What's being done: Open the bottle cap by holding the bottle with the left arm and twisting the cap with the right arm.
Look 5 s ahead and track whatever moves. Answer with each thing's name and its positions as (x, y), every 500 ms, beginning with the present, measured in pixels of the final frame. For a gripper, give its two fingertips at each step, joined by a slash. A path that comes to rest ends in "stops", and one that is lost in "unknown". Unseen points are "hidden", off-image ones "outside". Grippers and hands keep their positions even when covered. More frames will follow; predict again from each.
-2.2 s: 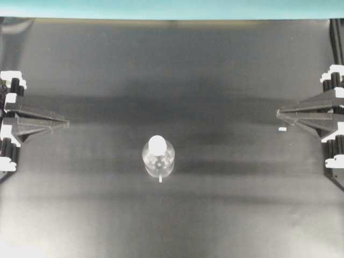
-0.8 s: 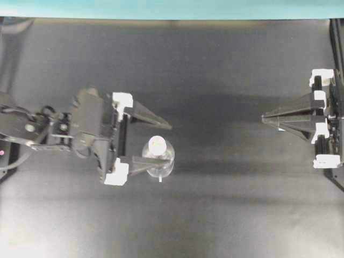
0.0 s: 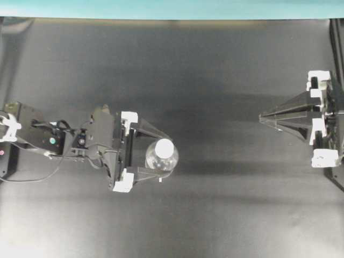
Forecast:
clear plastic bottle: (162, 158) (154, 156) (154, 155) stops
white bottle cap: (164, 148) (152, 146) (152, 145) (153, 143) (153, 142) (153, 142) (153, 142) (154, 143) stops
robot's left gripper: (173, 139)/(171, 175) (169, 147)/(167, 181) (172, 148)/(170, 178) (173, 149)/(170, 178) (174, 143)/(172, 172) (174, 143)/(172, 172) (174, 143)/(173, 172) (174, 143)/(172, 173) stops
robot's right gripper: (265, 120)/(265, 115) (265, 123)/(265, 118) (261, 134)/(261, 127) (214, 158)/(228, 127) (156, 148)/(180, 120) (144, 153)/(169, 128) (152, 148)/(166, 134) (156, 151)/(161, 132) (162, 151)/(155, 133) (164, 155)/(155, 137) (174, 167)/(159, 137)

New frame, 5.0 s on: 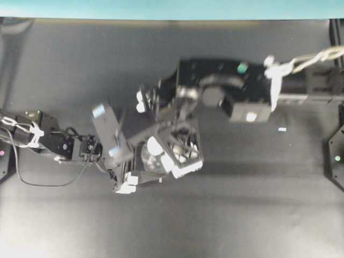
robot's right gripper: (172, 164)/(159, 137) (174, 163)/(170, 126) (157, 153)/(181, 127) (148, 156)/(174, 132) (149, 152)/(171, 131) (153, 150)/(167, 135) (159, 154)/(164, 134) (164, 157)/(158, 138) (167, 157)/(157, 139) (162, 156)/(153, 137) (165, 163)/(156, 126)

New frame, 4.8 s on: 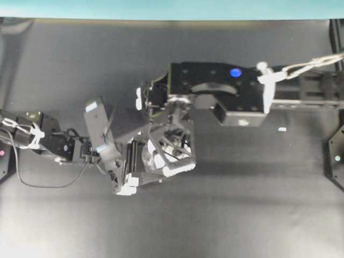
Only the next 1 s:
robot's right gripper: (166, 159)/(156, 131) (174, 170)/(165, 131) (193, 167)/(190, 126)

